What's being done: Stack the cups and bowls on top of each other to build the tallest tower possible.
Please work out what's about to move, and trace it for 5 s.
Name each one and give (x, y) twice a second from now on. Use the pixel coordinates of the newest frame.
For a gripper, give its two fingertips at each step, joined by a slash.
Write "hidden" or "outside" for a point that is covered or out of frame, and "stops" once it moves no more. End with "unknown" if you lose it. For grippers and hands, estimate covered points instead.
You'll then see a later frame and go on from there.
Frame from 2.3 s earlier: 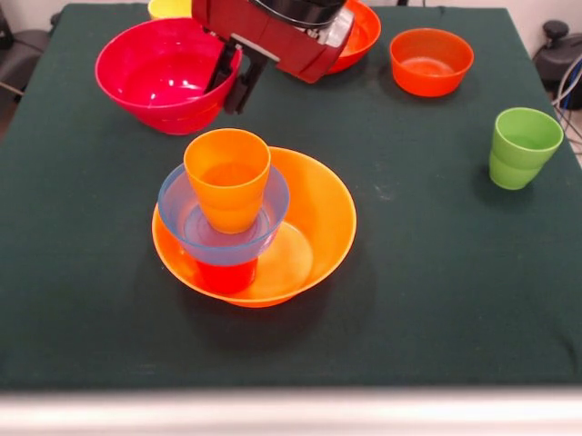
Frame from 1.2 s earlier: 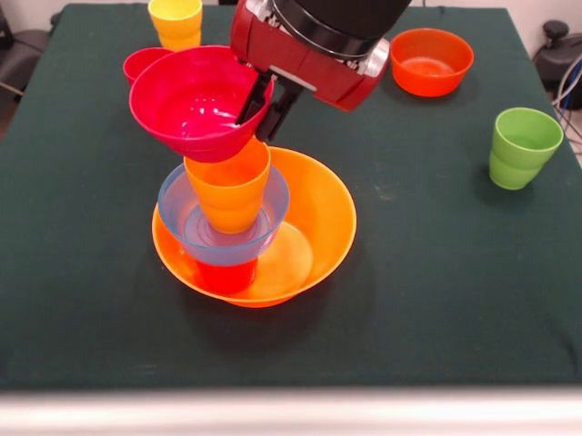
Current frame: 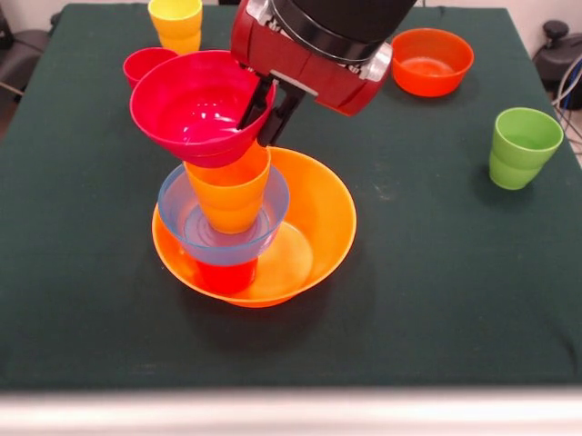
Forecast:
pink bowl: (203, 108) (215, 121) (225, 125) (229, 132) (224, 144) stops
gripper: (256, 141)/(256, 141) (266, 152)/(266, 152) (274, 159)/(274, 159) (300, 163)/(271, 150) (303, 162)/(258, 140) (293, 156)/(248, 133) (291, 122)/(247, 98) (296, 101)/(251, 76) (302, 93)/(255, 66) (294, 109)/(245, 82) (292, 121)/(242, 95)

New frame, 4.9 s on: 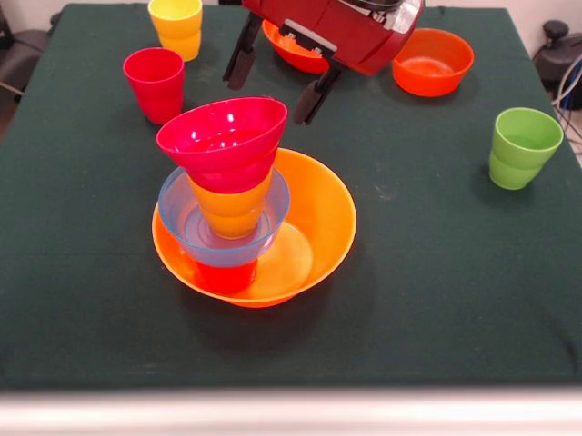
pink bowl: (224, 144) (224, 144) (224, 144) (224, 144) (211, 142) stops
orange cup: (229, 188) (229, 188) (229, 188) (229, 188) (217, 192) stops
gripper: (292, 120)/(243, 93) (292, 128)/(243, 102) (291, 136)/(243, 111) (288, 163)/(242, 140) (267, 166)/(267, 166) (267, 166)/(267, 166) (289, 178)/(246, 157) (290, 178)/(247, 157) (294, 143)/(249, 119) (304, 93)/(256, 67) (362, 77)/(311, 53)

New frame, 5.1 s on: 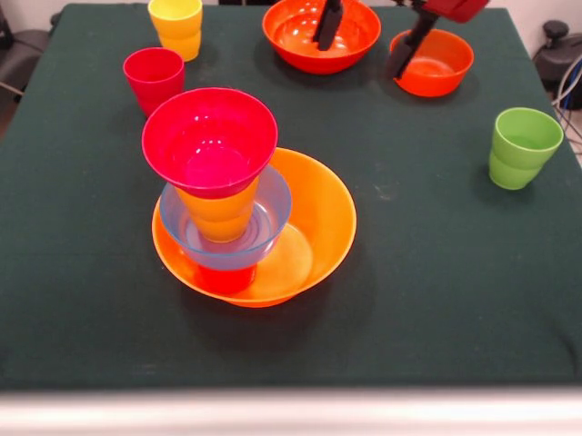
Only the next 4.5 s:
gripper: (376, 77)/(325, 53) (414, 76)/(365, 53) (412, 79)/(364, 56) (408, 106)/(362, 84) (421, 128)/(376, 107) (439, 127)/(395, 106) (462, 116)/(417, 97) (478, 124)/(432, 106) (495, 135)/(448, 118) (507, 135)/(460, 119)

